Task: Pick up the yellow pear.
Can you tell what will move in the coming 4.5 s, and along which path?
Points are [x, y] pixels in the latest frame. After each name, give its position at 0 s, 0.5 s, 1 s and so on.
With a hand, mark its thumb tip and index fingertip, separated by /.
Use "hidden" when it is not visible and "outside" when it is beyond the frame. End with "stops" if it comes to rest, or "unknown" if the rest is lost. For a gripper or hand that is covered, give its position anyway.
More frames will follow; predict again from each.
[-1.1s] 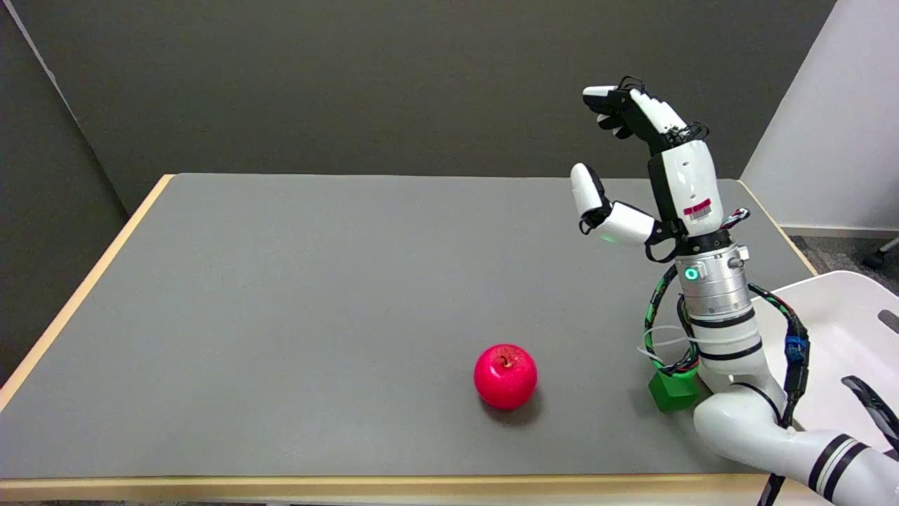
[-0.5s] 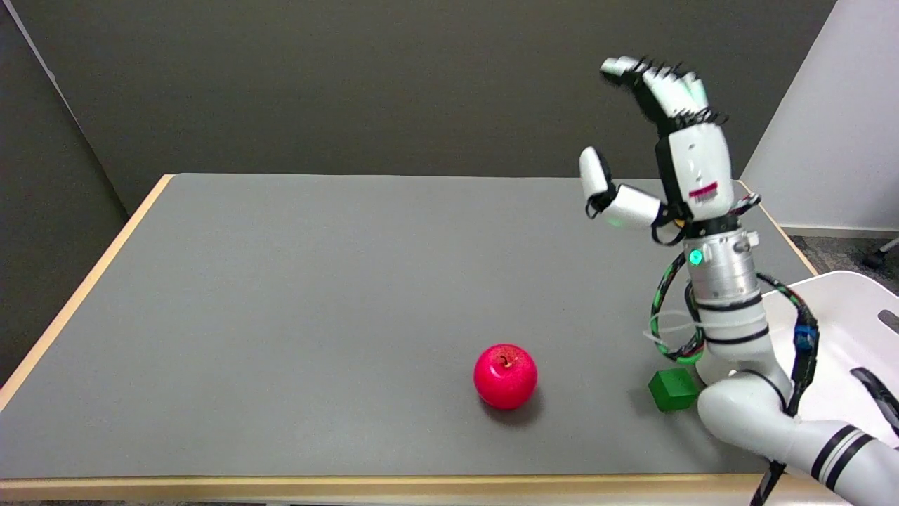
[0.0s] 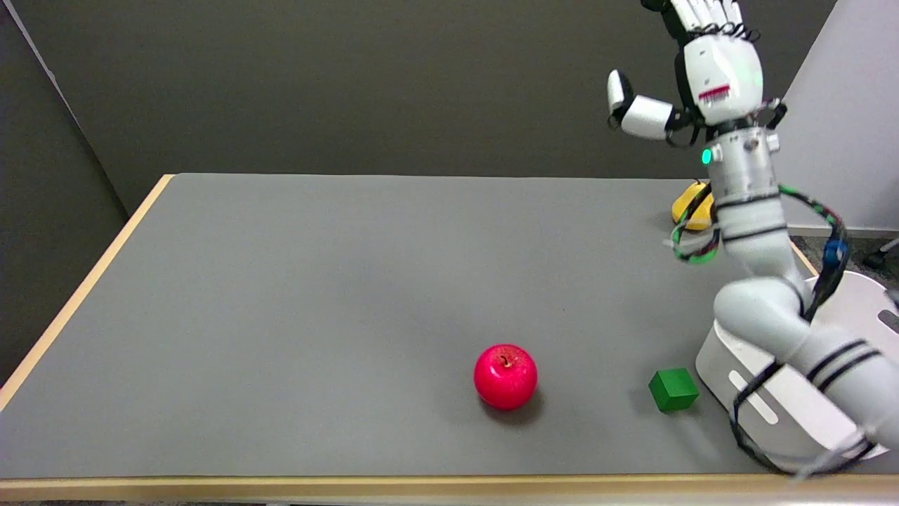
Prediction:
yellow pear: [694, 208] [694, 208] [694, 208] [694, 208] [694, 208] [693, 207] [693, 206] [688, 205] [678, 204] [668, 202]
white five-fingered robot hand: [614, 73]/[643, 1] [655, 72]/[685, 24] [694, 103]/[732, 72] [701, 145]/[740, 121] [694, 174]/[728, 153] [683, 186]/[718, 166] [672, 197]/[709, 179] [661, 207]/[699, 187] [659, 224]/[688, 188] [651, 229]/[681, 187]

